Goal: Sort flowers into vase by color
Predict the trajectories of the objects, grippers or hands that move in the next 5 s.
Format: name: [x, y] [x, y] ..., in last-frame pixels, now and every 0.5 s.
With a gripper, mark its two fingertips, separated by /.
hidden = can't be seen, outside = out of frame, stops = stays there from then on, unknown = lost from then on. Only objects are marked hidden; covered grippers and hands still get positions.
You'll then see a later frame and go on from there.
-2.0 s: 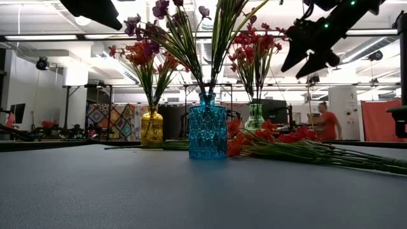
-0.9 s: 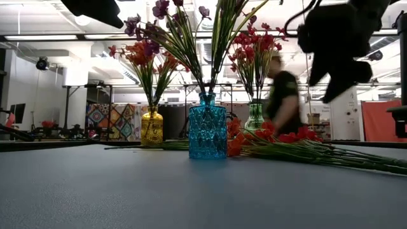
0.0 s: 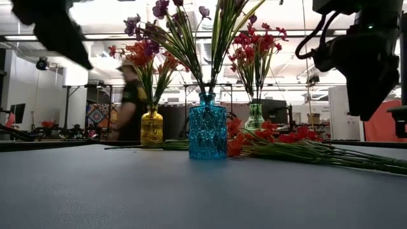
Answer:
robot's left gripper: [90, 69]/[85, 58] [110, 92]/[108, 96] [120, 123]/[121, 132] [126, 132]/[126, 140] [126, 132]/[129, 138] [126, 133]/[129, 138] [125, 134]/[128, 139] [123, 136]/[126, 141] [124, 136]/[127, 141] [123, 136]/[126, 141] [125, 144]/[128, 150]
robot's right gripper: [355, 115]/[365, 120] [353, 115]/[364, 119] [346, 114]/[356, 118] [342, 113]/[353, 118] [339, 112]/[351, 118] stops

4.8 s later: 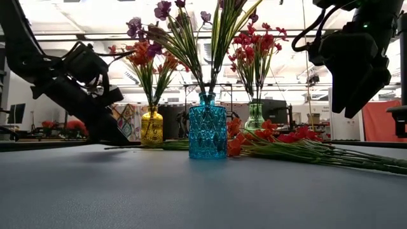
purple flower bunch: [181, 143] [181, 143] [181, 143] [180, 143] [180, 144] [178, 144] [177, 144] [172, 144] [166, 145] [160, 146] [152, 146]
robot's left gripper: [125, 138]/[127, 143] [127, 148]/[129, 153] [123, 150]/[125, 155] [121, 153]/[122, 154] [122, 154]/[122, 154] [119, 156]/[119, 156] [122, 150]/[123, 153] [121, 156]/[121, 156] [118, 156]/[118, 156] [98, 154]/[98, 154] [48, 149]/[47, 149]

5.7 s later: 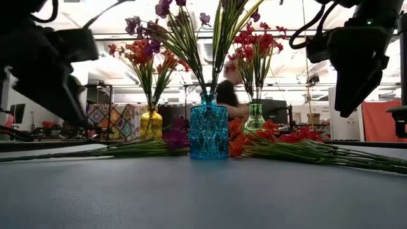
purple flower bunch: [139, 144] [139, 144] [137, 144] [130, 130] [109, 67] hidden hidden hidden hidden hidden hidden
robot's left gripper: [85, 128]/[78, 127] [109, 149]/[107, 158] [104, 154]/[104, 154] [71, 120]/[71, 120] [28, 9]/[28, 8] outside outside outside outside outside outside
robot's right gripper: [339, 110]/[344, 116] [341, 110]/[345, 116] [342, 109]/[346, 115] [346, 110]/[349, 116] [367, 89]/[361, 104] [356, 24]/[331, 52] outside outside outside outside outside

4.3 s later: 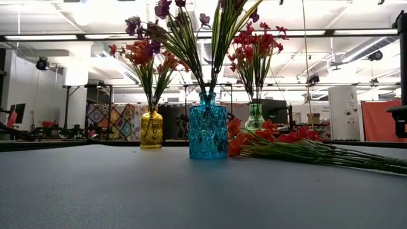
purple flower bunch: hidden hidden [167, 3] hidden hidden [218, 8] [201, 14] [199, 16] [202, 17] [205, 18] [207, 19]

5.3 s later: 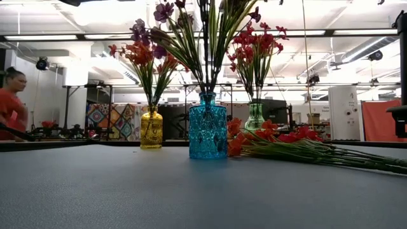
purple flower bunch: [209, 19] [215, 20] [218, 22] [218, 22] [214, 24] stops
robot's left gripper: outside outside outside outside [125, 11]/[123, 10] [136, 36]/[136, 31] [155, 88]/[169, 89] [176, 83]/[191, 82] [174, 102]/[192, 100] [177, 107]/[192, 104] [192, 121]/[209, 117]
robot's right gripper: outside outside outside outside [194, 5]/[196, 8] [196, 7]/[198, 10] stops

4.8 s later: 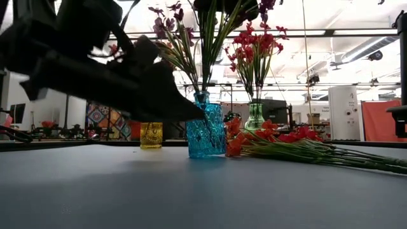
purple flower bunch: [213, 24] [212, 24] [212, 25] [211, 26] [210, 28] [209, 29] [211, 32] [211, 34] [210, 36] [207, 39] [205, 42]
robot's left gripper: [186, 116]/[202, 114] [200, 131]/[217, 127] [201, 133]/[214, 131] [201, 135]/[215, 133] stops
robot's right gripper: [196, 9]/[199, 11] [196, 9]/[199, 12] [196, 9]/[199, 12] [200, 18]/[202, 21] [199, 20]/[202, 23] [201, 23]/[203, 26] [202, 28]/[204, 31] [205, 37]/[207, 39] [205, 40]/[208, 42] [203, 50]/[206, 52] [202, 55]/[205, 56]

